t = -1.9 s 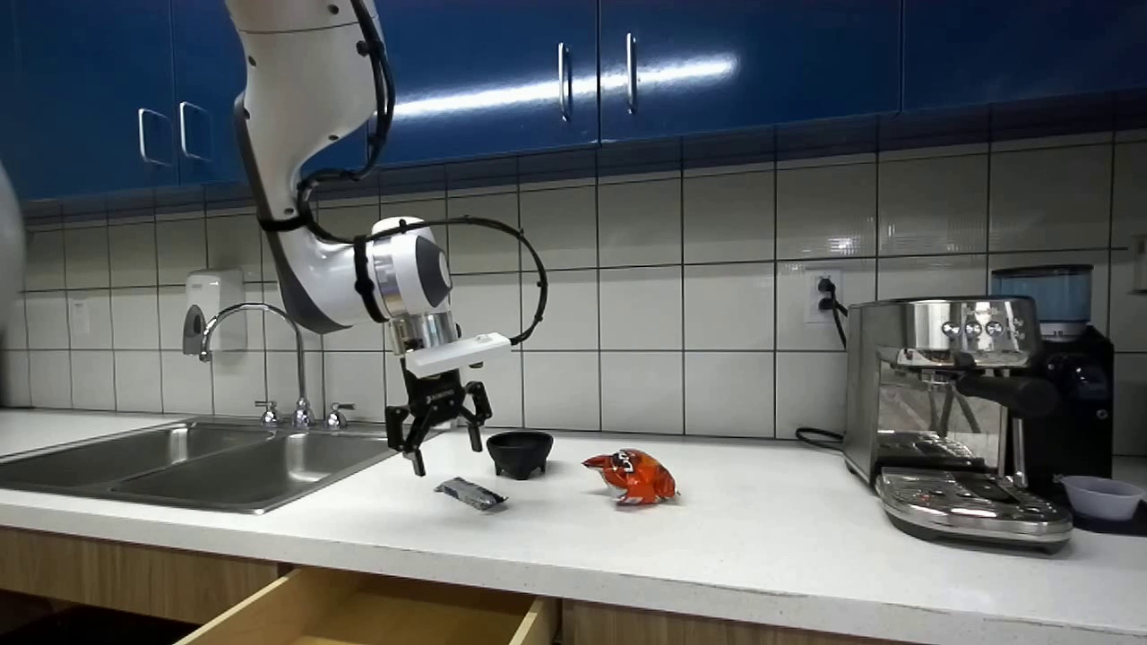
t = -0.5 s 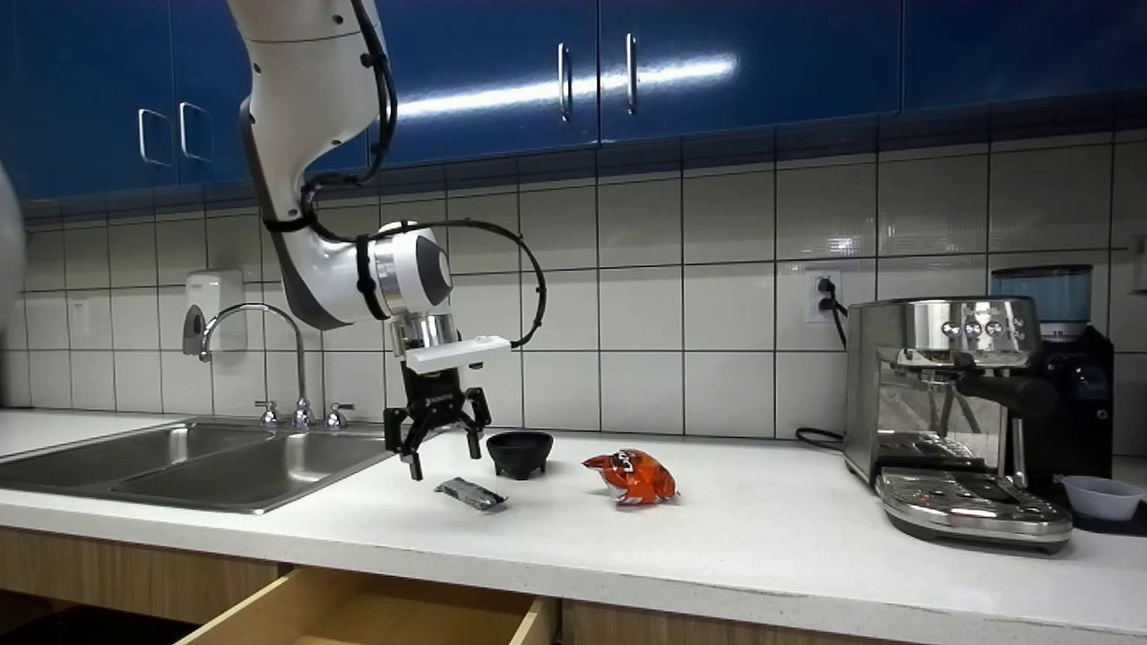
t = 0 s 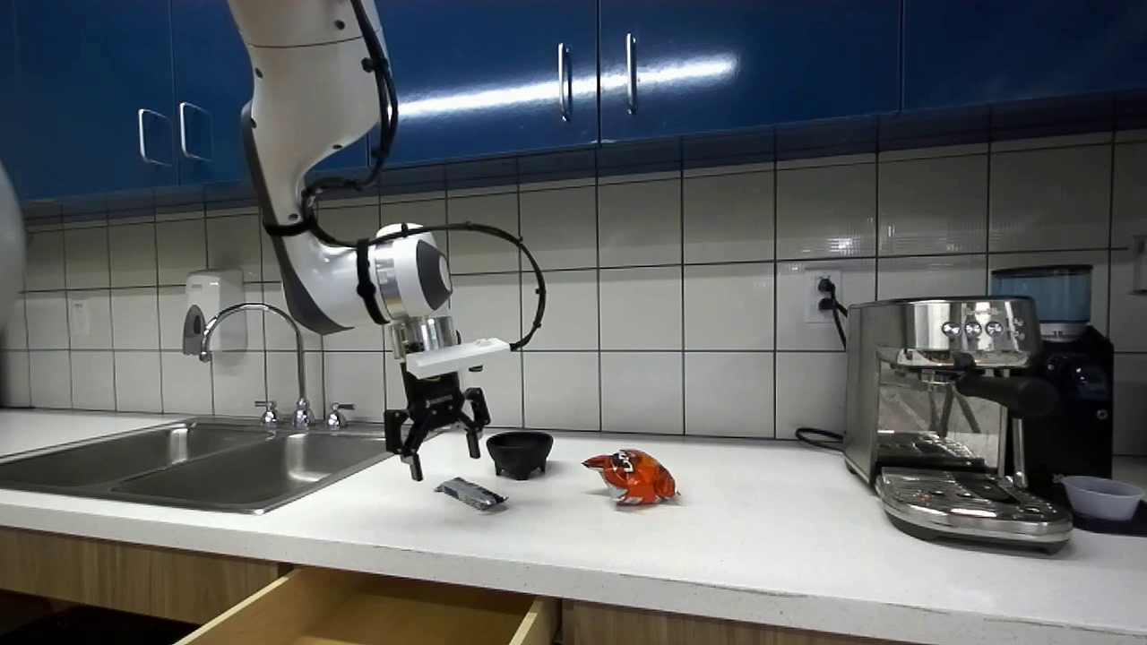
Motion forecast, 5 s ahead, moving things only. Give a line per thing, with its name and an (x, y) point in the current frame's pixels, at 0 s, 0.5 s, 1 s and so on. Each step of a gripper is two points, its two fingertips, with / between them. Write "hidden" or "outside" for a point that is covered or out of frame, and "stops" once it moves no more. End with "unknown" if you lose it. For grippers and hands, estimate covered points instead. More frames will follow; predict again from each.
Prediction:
silver snack packet: (471, 493) (471, 493) (471, 493) (471, 493) (471, 493) (471, 493) (471, 493) (473, 493) (473, 490) (460, 481) (436, 483)
gripper: (473, 458)/(422, 479) (474, 464)/(425, 485) (479, 464)/(431, 485) (482, 469)/(436, 490) (484, 473)/(439, 494) (485, 476)/(441, 498) (486, 481)/(445, 500) (476, 489)/(459, 498) (475, 487)/(461, 494) (465, 478)/(450, 486) (439, 480)/(423, 488)

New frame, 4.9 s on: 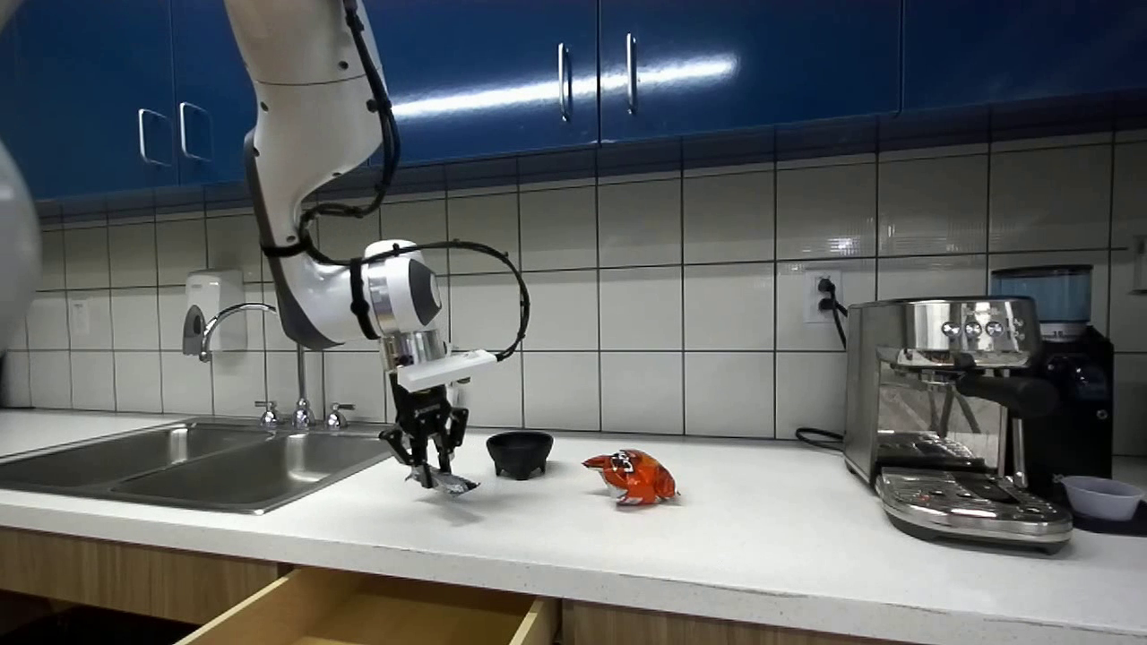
silver snack packet: (443, 480) (418, 491) (401, 527) (393, 564) (396, 593) hidden hidden hidden hidden hidden hidden
gripper: (446, 478)/(430, 486) (422, 490)/(404, 499) (405, 524)/(384, 535) (400, 561)/(376, 575) (408, 589)/(383, 603) (417, 605)/(378, 628) (433, 558)/(362, 599) (443, 507)/(378, 542) (457, 470)/(398, 501) (466, 474)/(403, 499) (468, 480)/(396, 503)

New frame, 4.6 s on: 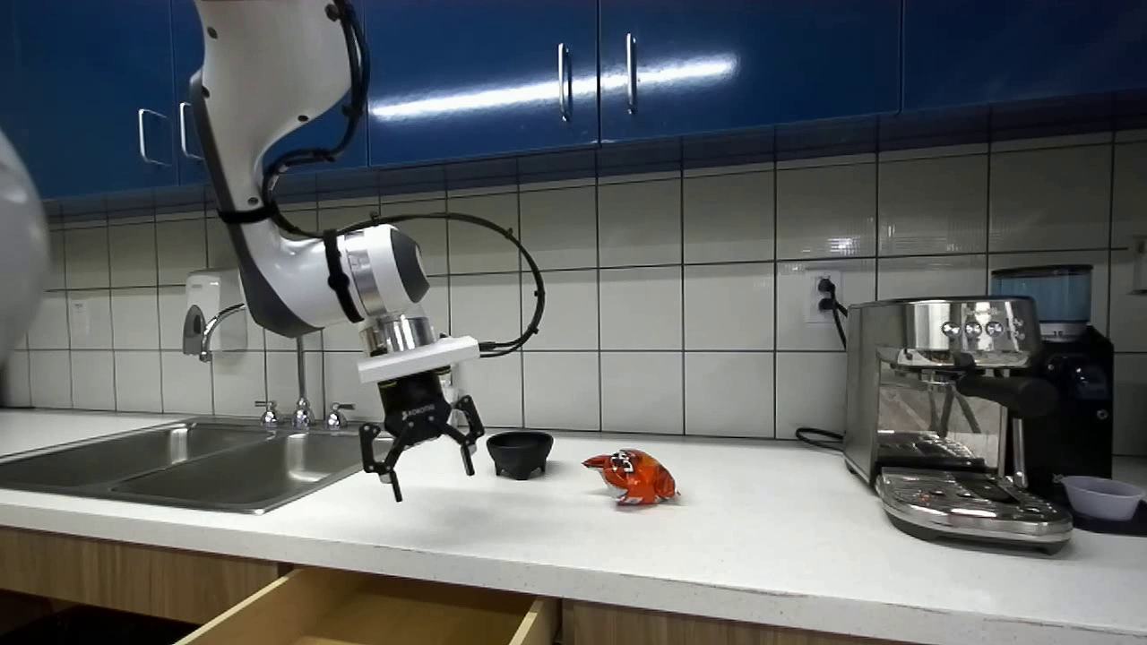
gripper: (468, 475)/(403, 500) (463, 481)/(388, 504) (426, 494)/(344, 513) (426, 495)/(345, 513) (418, 501)/(335, 522) (375, 525)/(284, 553) (325, 563)/(226, 595) (246, 629)/outside outside outside outside

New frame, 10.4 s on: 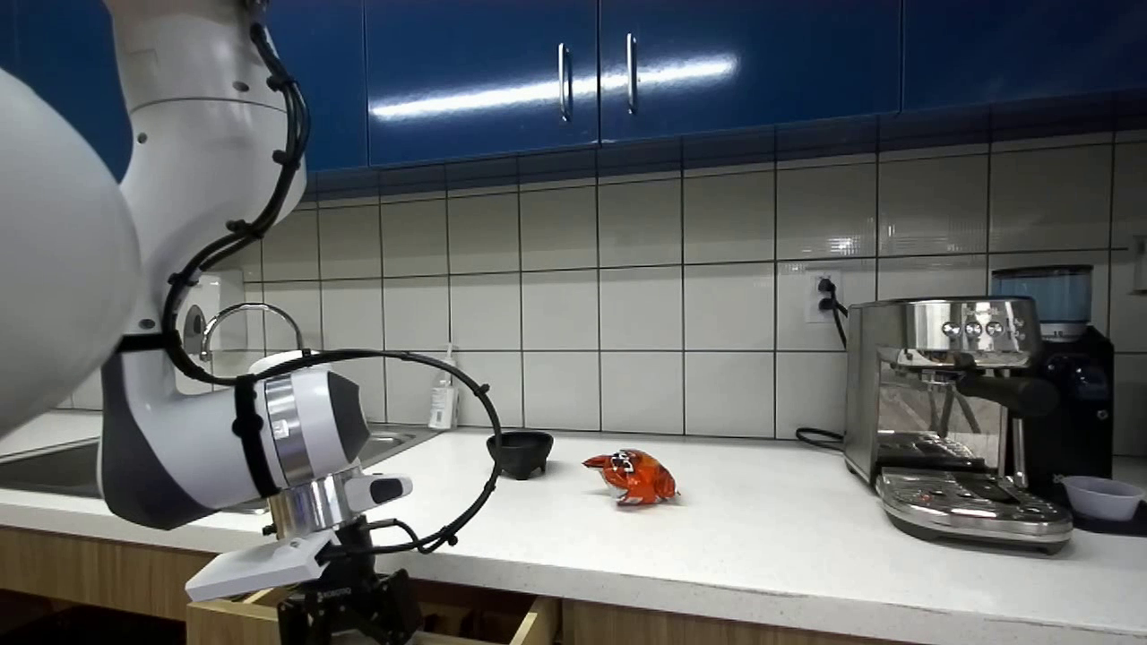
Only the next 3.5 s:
wooden drawer: (373, 618) (374, 618) (385, 618) (399, 617) (409, 615) stops
gripper: outside outside outside (451, 626)/(388, 634) (462, 613)/(401, 620) (462, 613)/(401, 621) (455, 598)/(392, 608) (424, 571)/(353, 582)

